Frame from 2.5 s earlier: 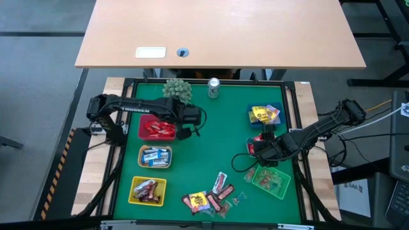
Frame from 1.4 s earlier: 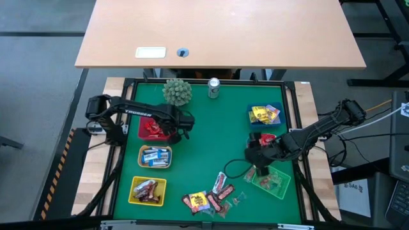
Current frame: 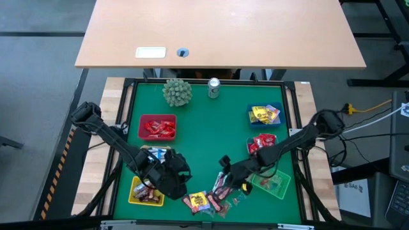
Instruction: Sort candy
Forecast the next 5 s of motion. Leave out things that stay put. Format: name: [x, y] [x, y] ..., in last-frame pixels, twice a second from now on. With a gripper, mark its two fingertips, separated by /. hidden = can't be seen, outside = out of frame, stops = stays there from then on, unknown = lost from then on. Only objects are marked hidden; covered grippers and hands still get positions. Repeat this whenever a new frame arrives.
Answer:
white and maroon candy bar: [219, 183] [219, 183] [219, 182] [219, 182] [217, 179] [210, 172] [199, 163] stops
robot's right gripper: [226, 185]/[221, 178] [224, 180]/[219, 174] [224, 180]/[220, 175] [223, 178]/[220, 175] [221, 176]/[219, 173] [215, 169]/[213, 166] [204, 161]/[203, 157] [201, 162]/[200, 158] [202, 162]/[201, 158] [198, 164]/[197, 160] [202, 164]/[201, 160]

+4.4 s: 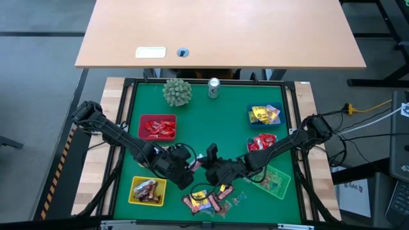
white and maroon candy bar: [196, 164] [200, 165] [193, 165] [192, 164] [186, 170] [180, 177] [163, 190] hidden hidden hidden hidden
robot's left gripper: [190, 166]/[194, 173] [190, 165]/[194, 172] [190, 165]/[194, 172] [191, 167]/[193, 171] [192, 169]/[193, 170] [189, 174]/[190, 176] [159, 194]/[160, 196] [146, 193]/[149, 196] [160, 183]/[164, 188] [162, 181]/[166, 186] [166, 178]/[170, 183]
robot's right gripper: [199, 164]/[198, 160] [203, 163]/[202, 160] [195, 165]/[194, 161] [195, 165]/[194, 161] [195, 165]/[194, 161] [197, 166]/[196, 157] [217, 176]/[213, 168] [229, 191]/[223, 183] stops

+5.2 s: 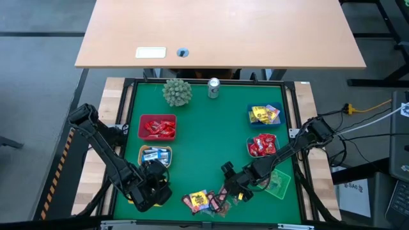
brown chocolate bar: [224, 190] [225, 192] [225, 192] [222, 189] [210, 183] [196, 179] [194, 176] [192, 174] stops
robot's left gripper: [166, 179]/[170, 184] [169, 176]/[173, 182] [170, 176]/[174, 181] [170, 175]/[174, 181] [177, 176]/[181, 181] [185, 174]/[188, 180] [189, 175]/[192, 180] stops
robot's right gripper: [230, 189]/[225, 181] [229, 188]/[227, 184] [228, 187]/[227, 185] [227, 183]/[226, 181] [215, 177]/[214, 175] [201, 172]/[200, 170] [196, 169]/[195, 167] [194, 166]/[193, 164] [195, 165]/[195, 164] [194, 166]/[194, 164] [192, 166]/[192, 163]

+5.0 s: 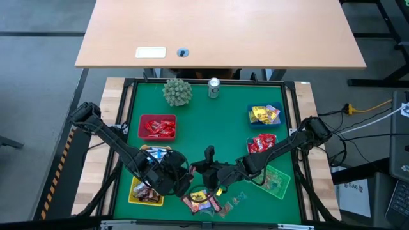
brown chocolate bar: [191, 174] [191, 173] [192, 173] [182, 180] [167, 184] [155, 187] hidden hidden hidden hidden [150, 192]
yellow candy packet: [199, 201] [199, 201] [199, 201] [199, 201] [199, 201] [199, 201] [199, 201] [199, 201] [199, 200] [202, 197] [204, 193]
robot's left gripper: [190, 172]/[193, 177] [191, 172]/[193, 175] [192, 173]/[192, 174] [186, 179]/[186, 180] [154, 199]/[155, 201] [147, 189]/[149, 193] [176, 187]/[178, 193] [190, 196]/[190, 204] [189, 199]/[188, 206] [190, 197]/[188, 204] [190, 199]/[190, 202]
robot's right gripper: [192, 166]/[192, 163] [192, 165]/[192, 163] [192, 166]/[192, 163] [194, 170]/[192, 161] [208, 173]/[205, 163] [208, 173]/[205, 164] [211, 172]/[208, 163] [218, 174]/[214, 165] [222, 175]/[218, 167] stops

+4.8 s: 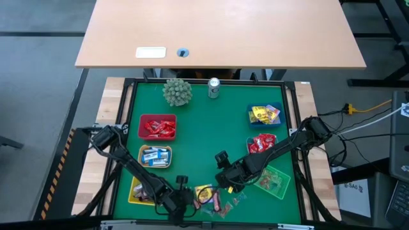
brown chocolate bar: [194, 202] [197, 205] hidden hidden hidden hidden hidden [142, 185] stops
yellow candy packet: [204, 194] [205, 192] [205, 192] [205, 192] [205, 192] [205, 192] [205, 192] [205, 192] [205, 190] [206, 187] [208, 185]
robot's left gripper: [190, 198]/[189, 202] [193, 203]/[193, 206] [185, 198]/[184, 202] [154, 192]/[154, 195] [144, 195]/[146, 198] [139, 183]/[141, 186] [134, 184]/[138, 188] [134, 191]/[138, 195] [144, 189]/[148, 193] stops
robot's right gripper: [223, 176]/[218, 168] [223, 176]/[218, 168] [223, 176]/[218, 168] [222, 177]/[218, 168] [222, 177]/[218, 168] [222, 177]/[217, 168] [220, 186]/[214, 177] [212, 193]/[208, 183] [208, 192]/[205, 182] [210, 187]/[207, 177] [211, 183]/[210, 174]

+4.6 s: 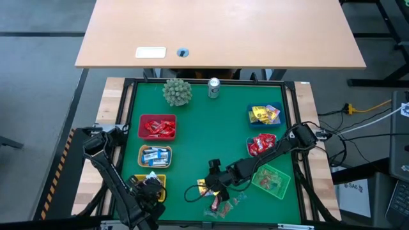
yellow candy packet: [206, 187] [208, 184] [210, 181] [222, 167] [239, 143] [254, 123] [261, 116] [262, 116] [263, 115] hidden [264, 114]
robot's left gripper: [146, 188]/[150, 193] [147, 190]/[151, 195] [148, 191]/[152, 195] [167, 186]/[171, 191] [191, 176]/[195, 181] [211, 169]/[214, 175] [221, 164]/[224, 170] [220, 179]/[222, 185] stops
robot's right gripper: [210, 186]/[208, 177] [211, 182]/[210, 175] [210, 180]/[210, 179] [221, 172]/[221, 171] [242, 138]/[242, 138] [257, 122]/[257, 122] [264, 112]/[264, 112] [263, 115]/[265, 108] [261, 122]/[264, 113] [250, 159]/[247, 150] [239, 172]/[237, 162]

